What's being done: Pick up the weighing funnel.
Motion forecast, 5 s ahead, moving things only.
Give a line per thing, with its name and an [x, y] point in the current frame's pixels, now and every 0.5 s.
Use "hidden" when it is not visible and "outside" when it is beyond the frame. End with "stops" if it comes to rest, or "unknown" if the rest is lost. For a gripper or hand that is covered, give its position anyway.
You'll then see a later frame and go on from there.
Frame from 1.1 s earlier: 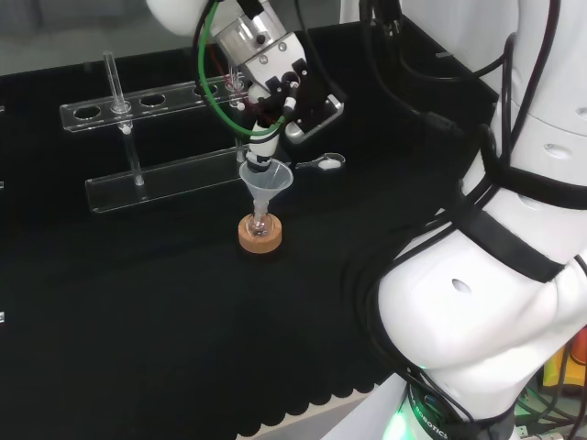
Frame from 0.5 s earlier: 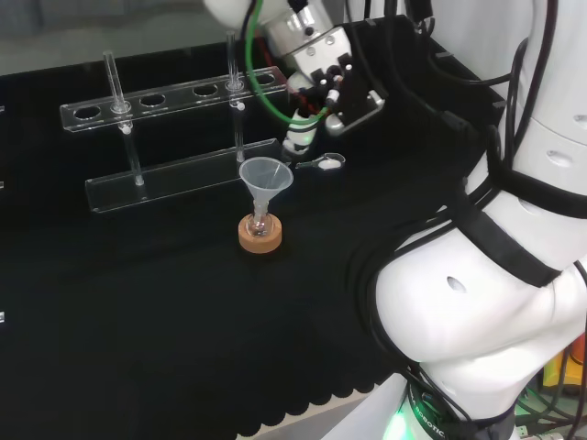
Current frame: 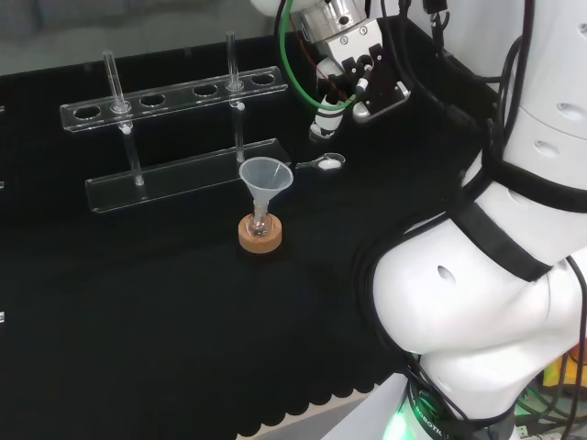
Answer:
robot's hand: [331, 113] [330, 115] [336, 119] [339, 133] [338, 142] [337, 149] [336, 155] [329, 156] stops

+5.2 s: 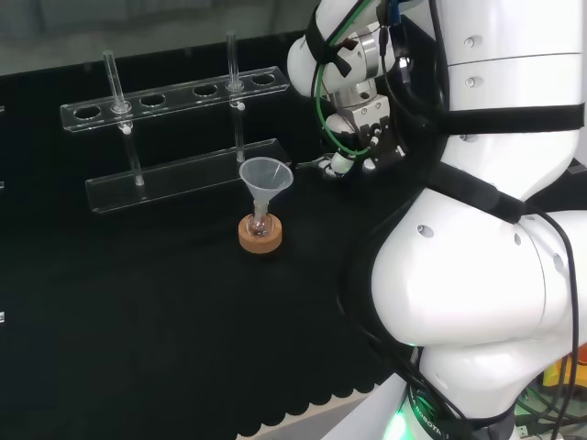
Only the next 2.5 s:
glass weighing funnel with white powder: [324, 162] [324, 162] [323, 160] [325, 153] [332, 141] [337, 134]
robot's hand: [331, 160] [332, 161] [338, 162] [339, 153] [348, 140] [357, 133]

